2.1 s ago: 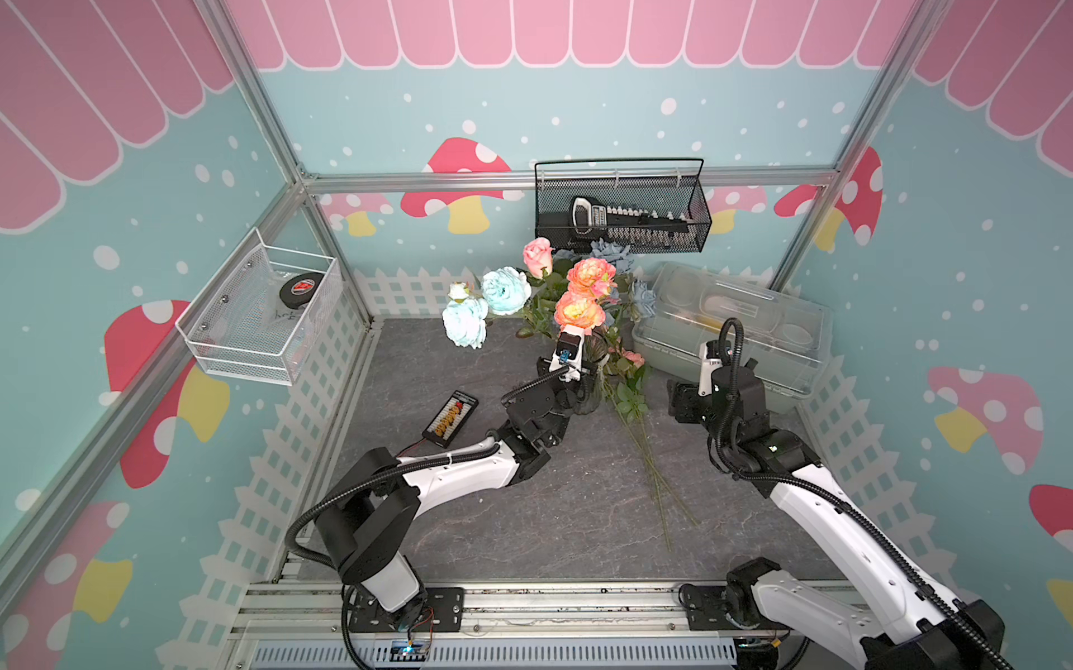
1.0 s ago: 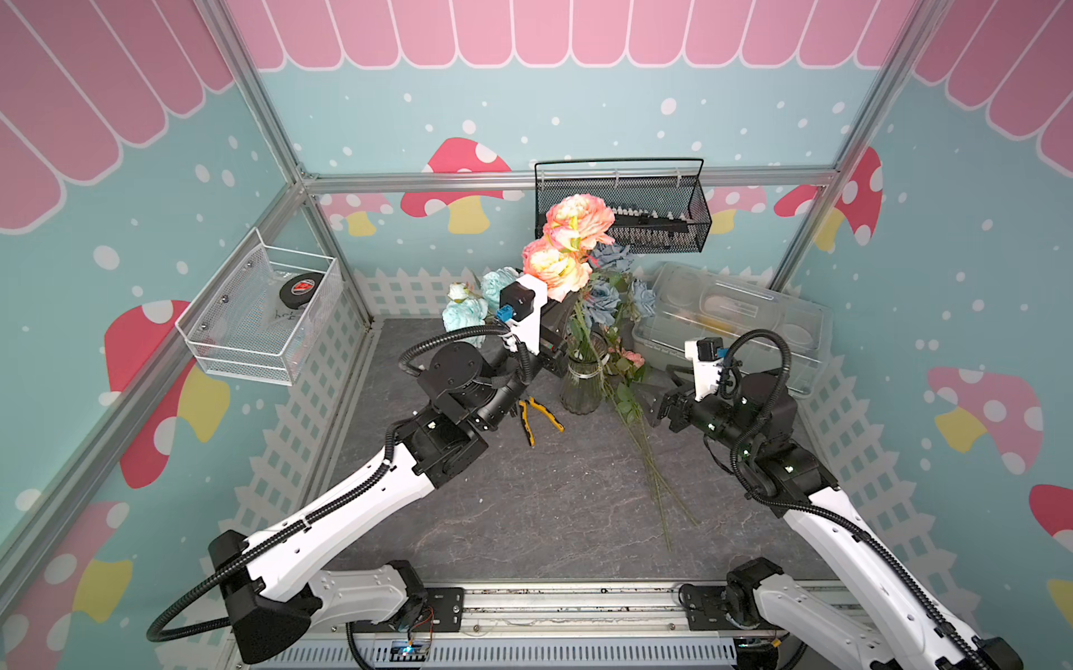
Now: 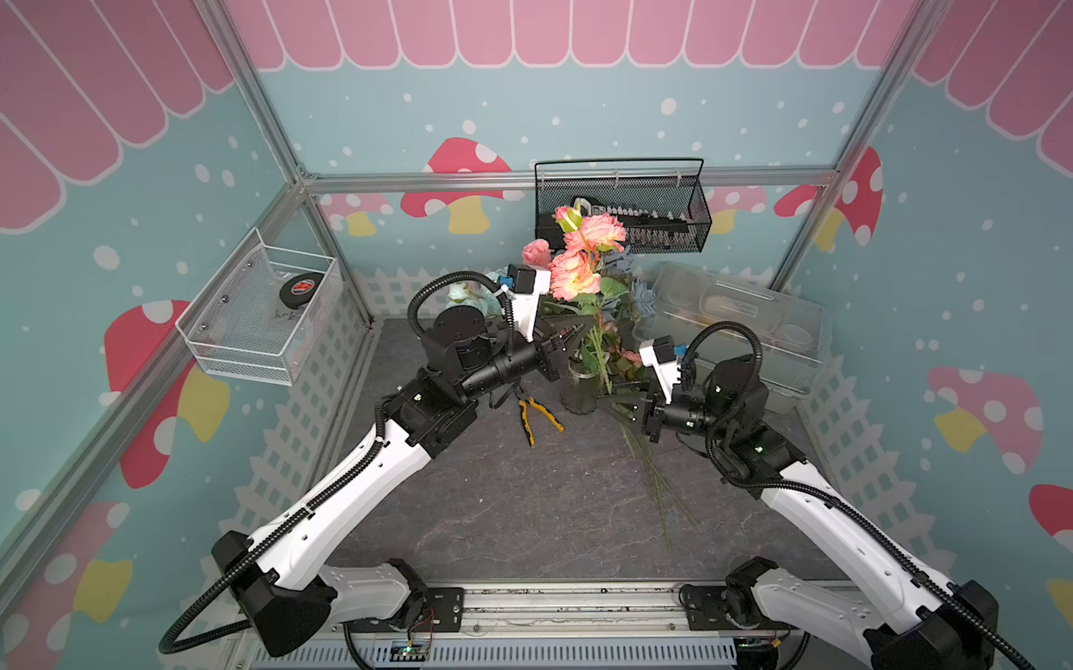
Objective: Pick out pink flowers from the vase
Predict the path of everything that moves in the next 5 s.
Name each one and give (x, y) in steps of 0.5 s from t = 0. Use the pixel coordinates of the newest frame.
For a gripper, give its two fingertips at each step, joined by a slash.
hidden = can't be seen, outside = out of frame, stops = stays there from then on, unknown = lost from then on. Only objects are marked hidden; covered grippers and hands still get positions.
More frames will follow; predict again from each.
peach-pink flower spray: (588, 291) (600, 291) (640, 280) (678, 284) (656, 328) (634, 372) stops
light blue flower spray: (505, 312) (504, 311) (502, 308) (503, 309) (504, 310) (505, 312) (505, 312) (505, 312) (501, 303) (500, 305) (516, 280)
robot's left gripper: (590, 319)/(592, 320) (575, 307)/(607, 325) (562, 337)/(598, 354) (555, 339)/(595, 359) (555, 367)/(593, 392) (542, 370)/(584, 392) (563, 350)/(606, 366) (555, 340)/(601, 345) (560, 343)/(590, 344) (555, 337)/(582, 335) (563, 328)/(575, 327)
robot's right gripper: (598, 401)/(602, 392) (598, 396)/(599, 395) (630, 363)/(631, 363) (672, 361)/(673, 361) (665, 379)/(666, 379) (641, 400)/(643, 400) (628, 412)/(641, 411) (632, 395)/(671, 394) stops

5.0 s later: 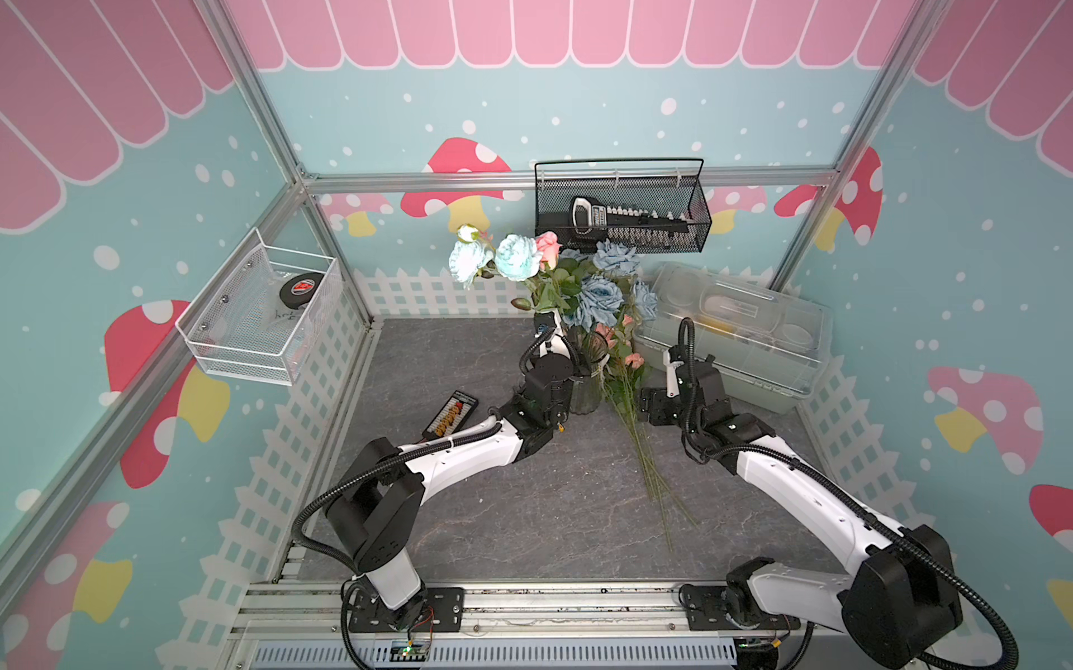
light blue flower spray: (516, 280) (517, 291) (502, 305) (499, 307) (498, 307) (498, 307) (498, 307) (497, 303) (494, 289) (494, 278) (497, 278)
robot's left gripper: (563, 328)/(575, 327) (574, 327)/(576, 327) (562, 330)/(589, 336) (571, 381)/(603, 398) (574, 369)/(588, 375) (568, 349)/(592, 357) (574, 345)/(588, 350) (568, 341)/(582, 346) (565, 335)/(582, 340) (569, 324)/(584, 328) (578, 328)/(580, 328)

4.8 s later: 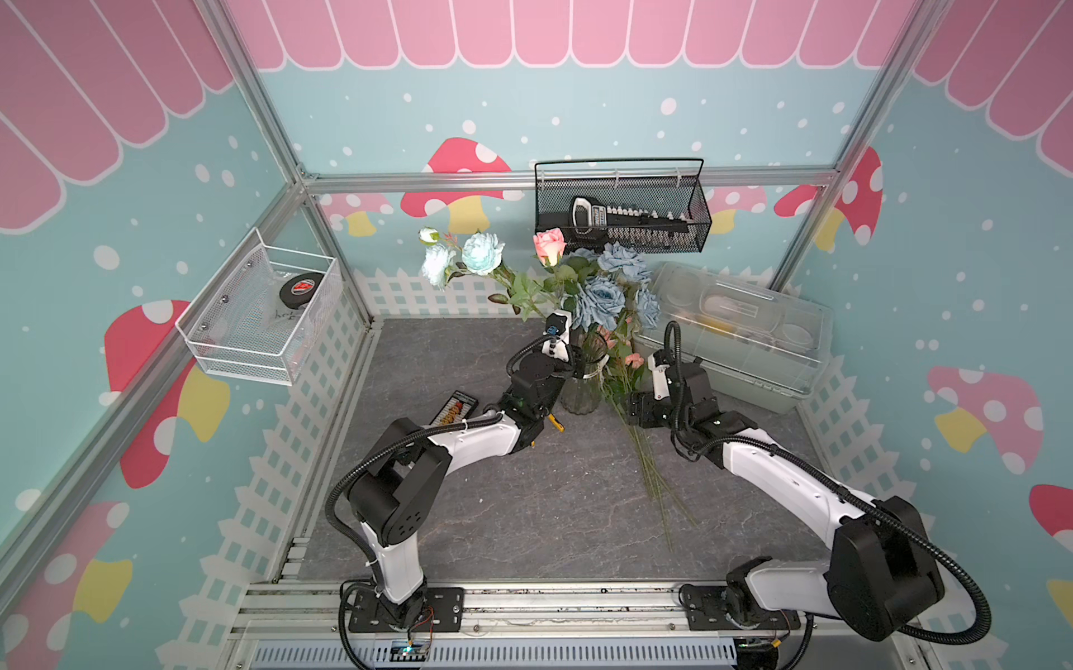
single pink rose: (562, 291) (572, 290) (559, 260) (538, 227) (554, 252) (588, 280) (599, 286) (599, 286) (637, 273) (671, 279) (675, 297)
robot's left gripper: (574, 326)/(579, 327) (580, 324)/(582, 324) (578, 297)/(579, 297) (566, 285)/(567, 286) (579, 327)/(580, 327) (607, 348)/(608, 348) (614, 351)/(615, 352) (611, 348)/(617, 351) (585, 347)/(613, 361) (551, 347)/(584, 363) (536, 344)/(573, 361)
robot's right gripper: (622, 400)/(655, 398) (622, 400)/(654, 399) (622, 400)/(657, 398) (622, 393)/(658, 388) (615, 401)/(636, 381) (597, 409)/(608, 393) (592, 401)/(596, 397) (593, 398)/(593, 398) (618, 384)/(619, 384) (654, 381)/(655, 381) (664, 388)/(665, 388)

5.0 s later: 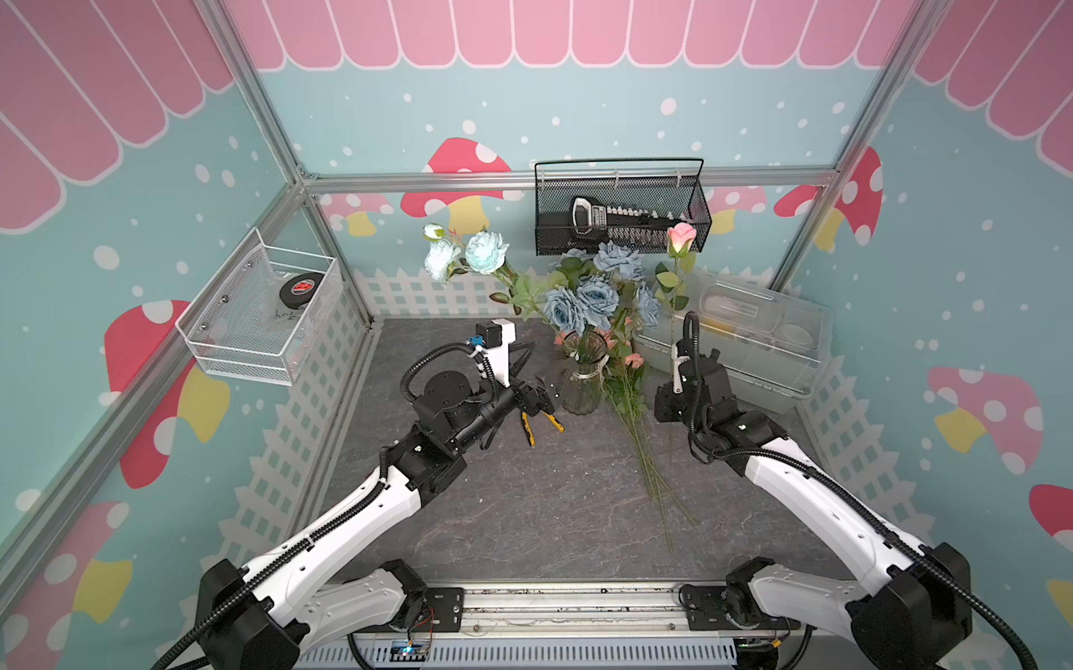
single pink rose: (677, 293) (646, 343) (632, 382) stops
robot's left gripper: (536, 344)/(574, 362) (531, 347)/(569, 364) (525, 349)/(565, 363) (495, 332)/(540, 333) (385, 361)/(429, 341) (368, 418)/(409, 398) (383, 416)/(423, 399) (398, 402)/(439, 391) (398, 401)/(439, 390) (400, 400)/(442, 390) (408, 395)/(449, 390)
robot's right gripper: (665, 387)/(666, 387) (645, 410)/(646, 410) (625, 407)/(640, 405) (628, 399)/(664, 394) (681, 398)/(725, 399) (704, 401)/(749, 406) (704, 410)/(748, 416) (700, 405)/(744, 409) (700, 405)/(744, 409) (695, 405)/(738, 407) (688, 403)/(730, 401)

